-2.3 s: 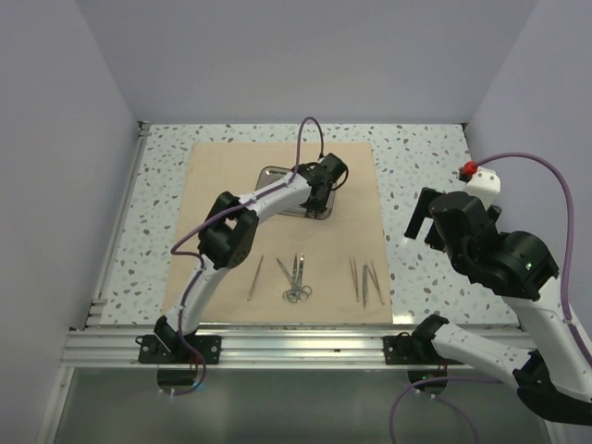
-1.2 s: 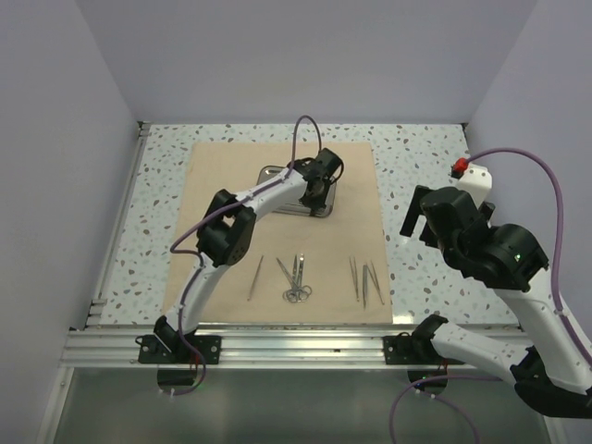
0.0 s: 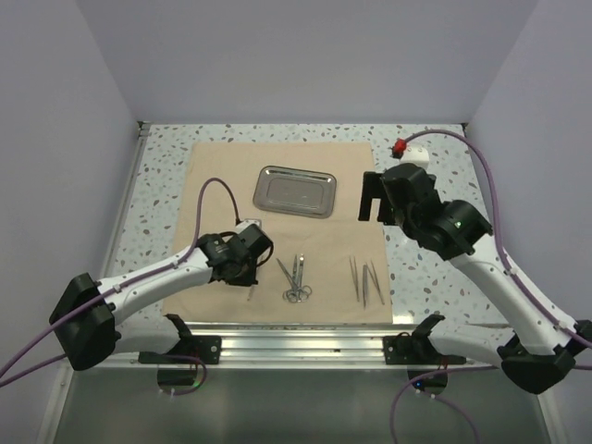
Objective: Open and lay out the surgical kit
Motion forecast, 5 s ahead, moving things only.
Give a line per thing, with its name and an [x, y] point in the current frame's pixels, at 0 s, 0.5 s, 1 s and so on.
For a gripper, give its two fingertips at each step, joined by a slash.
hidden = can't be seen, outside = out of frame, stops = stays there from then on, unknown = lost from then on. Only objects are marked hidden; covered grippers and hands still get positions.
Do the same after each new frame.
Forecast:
robot's left gripper: [248, 281]/[248, 281] [241, 277]/[256, 278] [244, 269]/[259, 271] [237, 270]/[251, 271] [232, 267]/[246, 268] stops
robot's right gripper: [364, 204]/[402, 205] [323, 203]/[356, 199] [300, 200]/[327, 192] [297, 208]/[321, 200] [295, 212]/[318, 204] [301, 201]/[325, 195] [310, 196]/[334, 191] [306, 198]/[330, 193] [302, 202]/[325, 196] [299, 196]/[322, 191] [308, 200]/[313, 199]

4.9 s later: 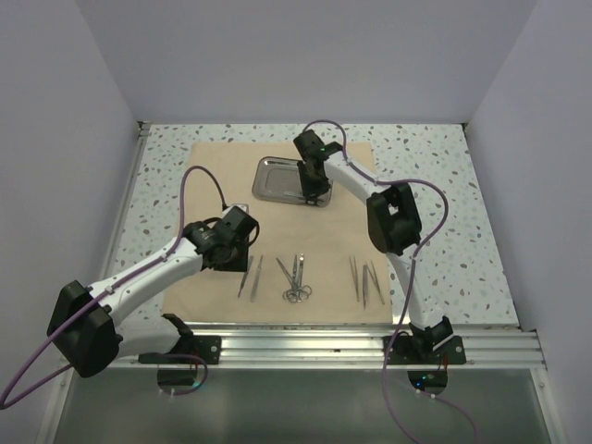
steel tray: [292, 181] [291, 181] [287, 188] [277, 202] [276, 201] [280, 198] [287, 195] [277, 201] [271, 205] stops
metal scalpel handle: [298, 196] [295, 197] [288, 204] [277, 218] [276, 217] [282, 216] [290, 214] [279, 217] hidden [243, 202] [243, 203]
robot's left gripper: [231, 266]/[242, 267] [229, 265]/[241, 266] [234, 254]/[245, 255] [232, 253]/[243, 254] [230, 256]/[241, 257] [231, 256]/[241, 257] [230, 258]/[239, 258] [225, 261]/[234, 262] [233, 240]/[244, 241] [235, 193]/[248, 195] [241, 198]/[251, 200]
robot's right gripper: [308, 199]/[315, 198] [304, 200]/[304, 200] [276, 206]/[276, 206] [247, 212]/[261, 215] [258, 218]/[273, 215] [271, 218]/[279, 216] [278, 217]/[279, 217] [265, 221]/[265, 221] [239, 177]/[239, 183] [257, 146]/[264, 161] [308, 188]/[333, 188]

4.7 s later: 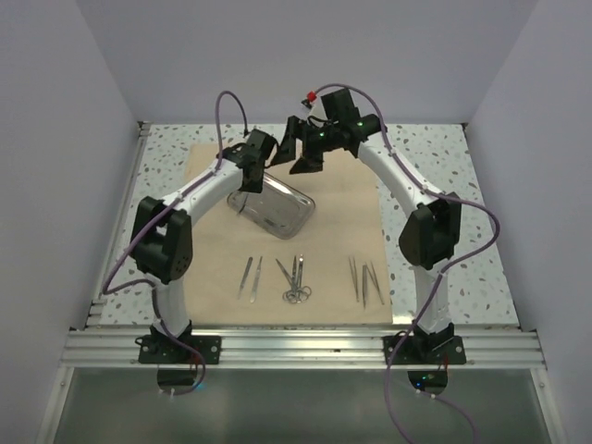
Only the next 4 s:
metal scalpel handle: [243, 202] [243, 203] [237, 203] [240, 200] [243, 192] [255, 227] [250, 276] stops
robot's left gripper: [238, 187]/[250, 189] [240, 194]/[250, 196] [236, 198]/[243, 200] [241, 198]/[244, 198] [243, 192]/[245, 192] [256, 214]/[258, 214] [250, 273]/[252, 273] [246, 261]/[258, 260] [214, 220]/[250, 217]
robot's right gripper: [272, 164]/[290, 172] [321, 189]/[348, 187] [337, 197]/[364, 193] [341, 196]/[369, 193] [344, 192]/[372, 190] [357, 193]/[387, 194] [365, 212]/[398, 214] [367, 213]/[403, 215] [371, 210]/[404, 214]

